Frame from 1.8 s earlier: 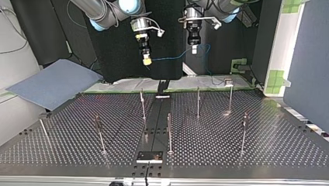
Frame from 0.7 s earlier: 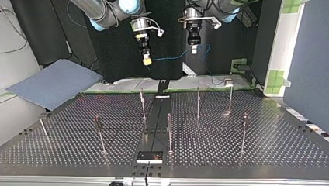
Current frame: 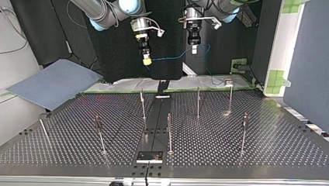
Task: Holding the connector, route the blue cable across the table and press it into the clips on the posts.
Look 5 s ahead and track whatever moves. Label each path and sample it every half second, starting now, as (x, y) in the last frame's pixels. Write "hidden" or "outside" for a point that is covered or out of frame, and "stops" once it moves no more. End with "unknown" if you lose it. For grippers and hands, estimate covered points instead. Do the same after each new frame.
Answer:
blue cable with connector: (198, 51) (198, 51) (198, 51) (198, 51) (198, 51) (199, 50) (199, 50) (200, 50) (202, 53) (204, 58) (209, 62)
robot's left gripper: (194, 53) (194, 53) (194, 53) (194, 53) (194, 53) (194, 52) (194, 52) (194, 52) (200, 53) (208, 59) (215, 67)
robot's right gripper: (148, 61) (148, 61) (148, 61) (148, 61) (149, 61) (151, 56) (151, 56) (151, 56) (149, 62) (156, 71) (164, 73)

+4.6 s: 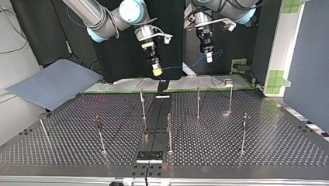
blue cable with connector: (205, 59) (210, 63) (212, 72) (218, 80) (224, 88) (230, 97) (235, 103) (237, 106) (238, 108) (240, 110) (239, 113)
robot's left gripper: (209, 61) (217, 67) (226, 74) (237, 82) (242, 89) (251, 99) (259, 107) (262, 114) (266, 120) (272, 127) (265, 133)
robot's right gripper: (158, 71) (165, 74) (172, 80) (178, 86) (187, 94) (188, 106) (193, 109) (198, 111) (199, 113) (197, 117) (194, 120)

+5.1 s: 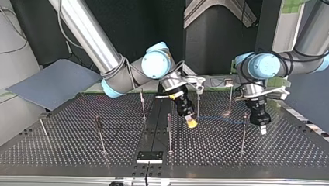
robot's left gripper: (265, 133) (267, 131) (261, 127) (261, 115) (254, 105) (255, 102) (242, 106) (236, 114) (230, 120) (226, 127) (228, 127)
robot's right gripper: (193, 120) (190, 121) (190, 120) (191, 120) (191, 118) (189, 119) (187, 120) stops

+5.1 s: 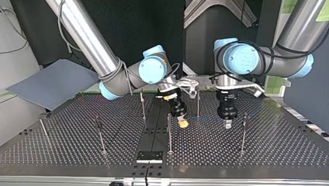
blue cable with connector: (239, 110) (239, 108) (238, 102) (237, 96) (236, 92) (231, 94) (226, 96) (224, 98) (224, 98) (222, 97) (221, 96)
robot's left gripper: (228, 127) (226, 116) (222, 104) (216, 90) (213, 90) (214, 94) (213, 99) (216, 107) (219, 104) (217, 95) (213, 87)
robot's right gripper: (184, 120) (184, 117) (180, 106) (177, 93) (176, 88) (172, 92) (168, 96) (163, 98) (162, 99) (159, 100) (158, 101)

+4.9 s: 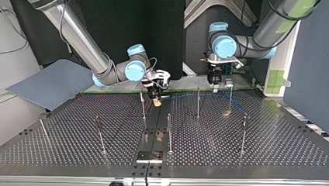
robot's left gripper: (214, 89) (206, 87) (190, 86) (184, 88) (183, 94) (184, 99) (184, 100) (185, 98) (185, 97) (186, 98) (185, 101)
robot's right gripper: (158, 100) (158, 100) (157, 101) (155, 101) (155, 101) (155, 101) (156, 101) (157, 100) (156, 100) (154, 106) (150, 103)

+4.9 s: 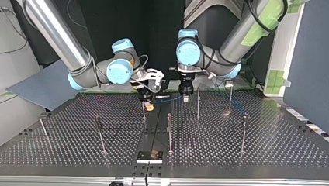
blue cable with connector: (216, 93) (216, 93) (214, 95) (214, 98) (212, 102) (211, 106) (208, 112) (207, 117) (206, 115) (205, 113) (204, 112)
robot's left gripper: (186, 101) (183, 102) (186, 104) (190, 112) (186, 115) (187, 121) (187, 130) (187, 136) (188, 128) (188, 120) (182, 108)
robot's right gripper: (151, 104) (148, 102) (140, 107) (136, 109) (137, 111) (133, 119) (131, 121) (127, 122) (123, 123) (122, 123) (120, 124)

